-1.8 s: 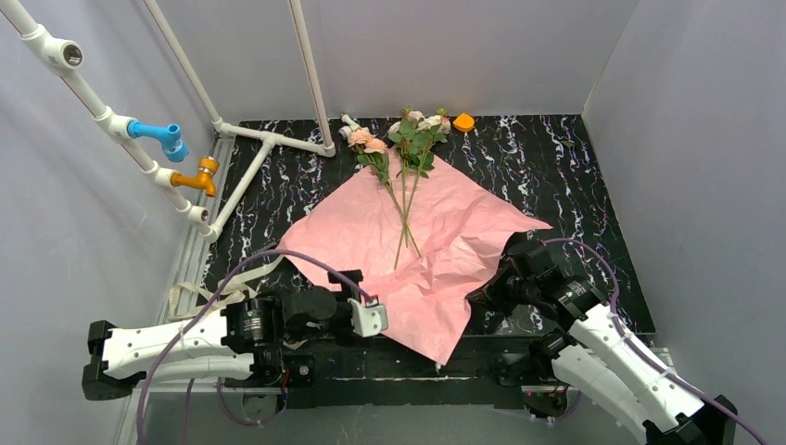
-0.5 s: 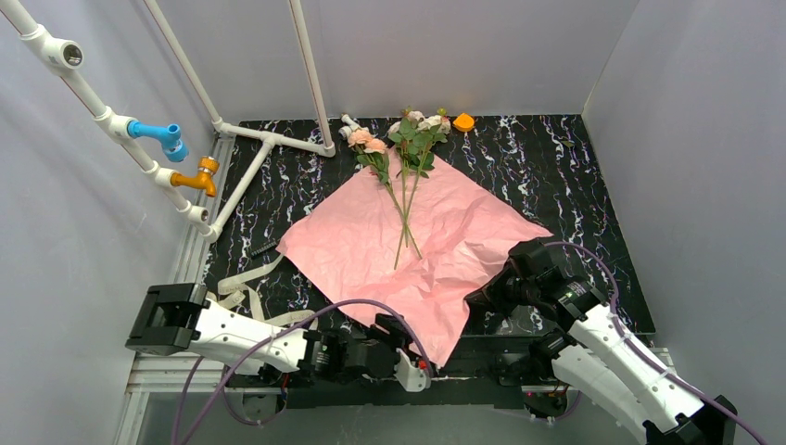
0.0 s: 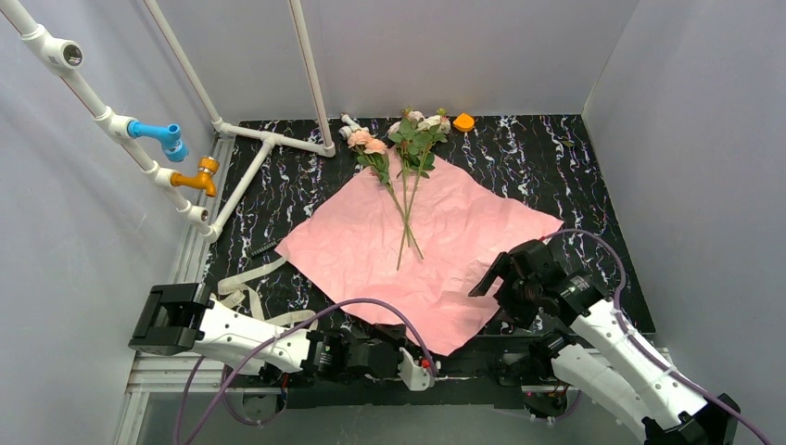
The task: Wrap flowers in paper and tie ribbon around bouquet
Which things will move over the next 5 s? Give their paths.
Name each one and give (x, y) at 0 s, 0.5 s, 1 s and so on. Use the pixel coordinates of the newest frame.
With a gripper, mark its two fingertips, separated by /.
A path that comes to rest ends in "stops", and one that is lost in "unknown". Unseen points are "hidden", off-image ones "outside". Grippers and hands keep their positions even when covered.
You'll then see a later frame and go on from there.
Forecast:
robot's left gripper: (405, 325)/(405, 327) (407, 330)/(407, 333) (403, 322)/(403, 324) (399, 303)/(400, 305) (398, 279)/(399, 280) (395, 257)/(397, 259) (398, 248)/(399, 250) (400, 254)/(401, 256) (399, 246)/(400, 247) stops
robot's right gripper: (472, 294)/(498, 316) (445, 259)/(449, 260) (438, 292)/(438, 292) (428, 260)/(441, 261) (434, 223)/(458, 225) (427, 228)/(450, 225) (432, 222)/(454, 220) (436, 227)/(459, 227) (440, 215)/(463, 212) (436, 238)/(459, 237) (442, 237)/(447, 236)

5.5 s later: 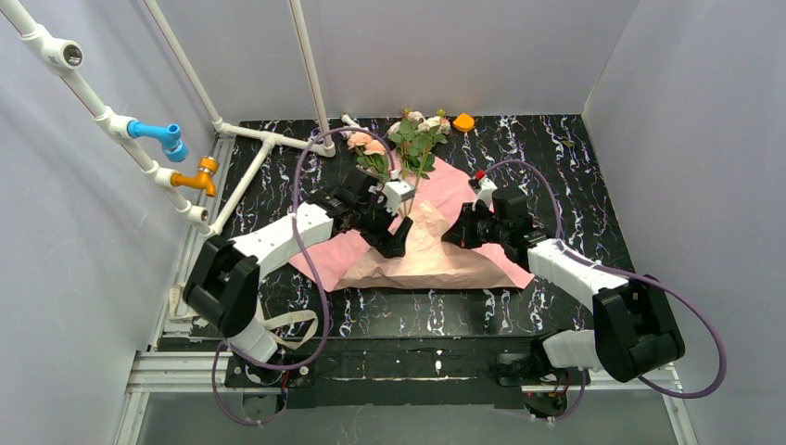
robot's left gripper: (385, 234)/(404, 253) (306, 265)/(339, 248) (314, 302)/(327, 276) (321, 274)/(322, 272) (314, 277)/(315, 276) (312, 282)/(329, 266) (323, 299)/(335, 285) (329, 293)/(330, 292) (319, 305)/(334, 289) (318, 260)/(334, 251) (369, 268)/(381, 266)

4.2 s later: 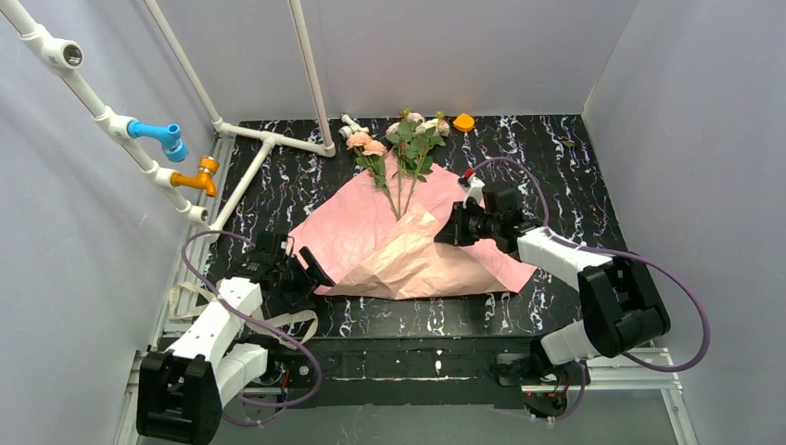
robot's left gripper: (315, 303)/(335, 284) (340, 258)/(355, 254) (369, 272)/(380, 270) (367, 280)/(377, 278) (359, 282)/(369, 280) (354, 286)/(364, 282) (355, 285)/(364, 282) (355, 285)/(363, 282) (356, 285)/(364, 282) (353, 285)/(361, 282) (345, 287)/(354, 284)
robot's right gripper: (435, 238)/(435, 238) (433, 234)/(433, 234) (432, 236)/(432, 236) (427, 231)/(448, 231) (441, 257)/(449, 258) (457, 295)/(461, 295) (432, 283)/(436, 283) (454, 283)/(455, 283) (507, 291)/(507, 291) (452, 250)/(452, 250) (406, 285)/(406, 285)

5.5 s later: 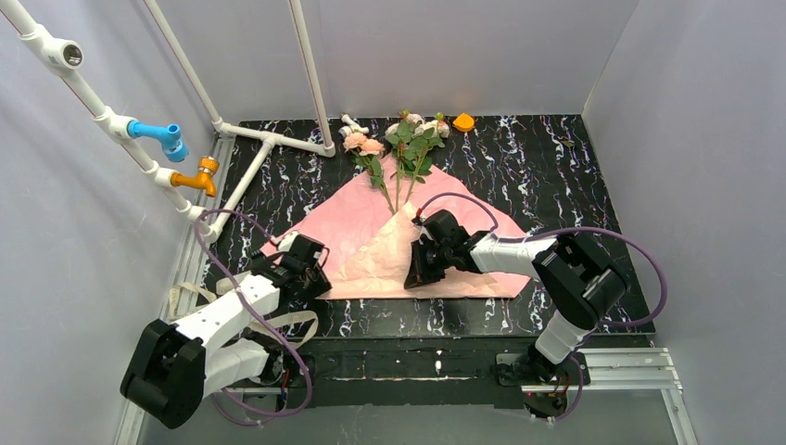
robot's left gripper: (318, 292)/(327, 287) (301, 287)/(309, 282) (381, 259)/(392, 259) (435, 267)/(444, 268) (437, 268)/(446, 270) (437, 271)/(447, 273) (450, 280)/(458, 283) (450, 285)/(457, 288) (448, 260)/(451, 261) (457, 258)/(460, 259) (418, 237)/(429, 237)
robot's right gripper: (407, 284)/(407, 284) (410, 282)/(410, 282) (445, 274)/(450, 276) (483, 278)/(497, 291) (501, 293)/(510, 306) (507, 292)/(509, 294) (511, 284)/(511, 284) (506, 274)/(506, 274) (500, 267)/(500, 267) (482, 245)/(482, 245) (472, 236)/(472, 236)

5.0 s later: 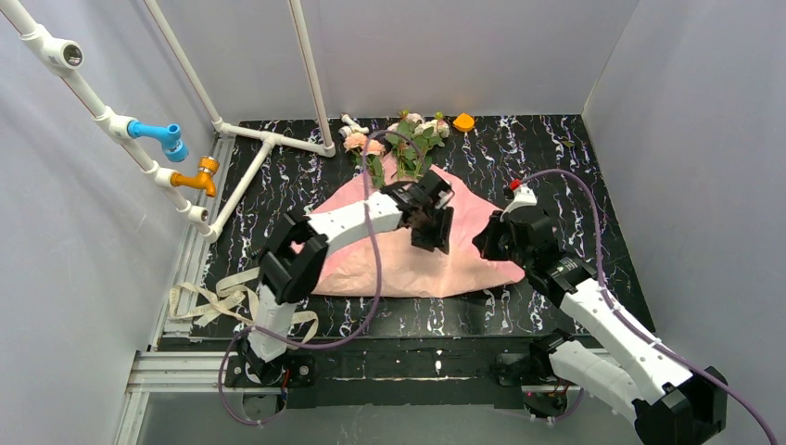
pink wrapping paper: (400, 238) (403, 238) (405, 238) (408, 238) (409, 238) (408, 238) (401, 237) (394, 234) (388, 235) (383, 236) (381, 235)
robot's left gripper: (434, 250)/(447, 251) (391, 275)/(400, 276) (438, 251)/(445, 252) (438, 256)/(445, 257) (437, 258)/(444, 259) (436, 261)/(443, 262) (450, 258)/(455, 259) (429, 242)/(446, 245) (373, 282)/(385, 284) (380, 276)/(390, 278) (361, 259)/(387, 260)
robot's right gripper: (475, 239)/(475, 239) (469, 242)/(488, 245) (498, 282)/(518, 298) (498, 282)/(512, 296) (506, 287)/(509, 290) (509, 284)/(509, 284) (499, 257)/(499, 257) (479, 240)/(479, 240) (463, 237)/(463, 237) (410, 241)/(410, 241) (400, 249)/(400, 249)

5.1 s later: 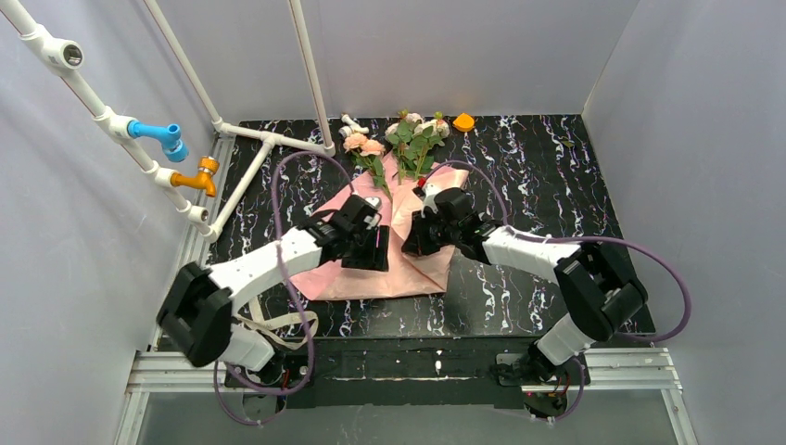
robot's left gripper: (366, 266)/(387, 267) (364, 243)/(390, 238) (390, 236)/(403, 232) (400, 238)/(401, 237) (400, 239)/(401, 239) (396, 238)/(417, 239) (433, 250)/(442, 254) (443, 267)/(449, 270) (437, 277)/(443, 280) stops
robot's right gripper: (402, 248)/(402, 248) (394, 250)/(394, 250) (394, 249)/(394, 249) (397, 248)/(411, 245) (426, 225)/(437, 228) (426, 230)/(437, 233) (426, 230)/(437, 233) (426, 229)/(439, 233) (435, 224)/(446, 225) (441, 225)/(443, 226) (447, 186)/(452, 188)

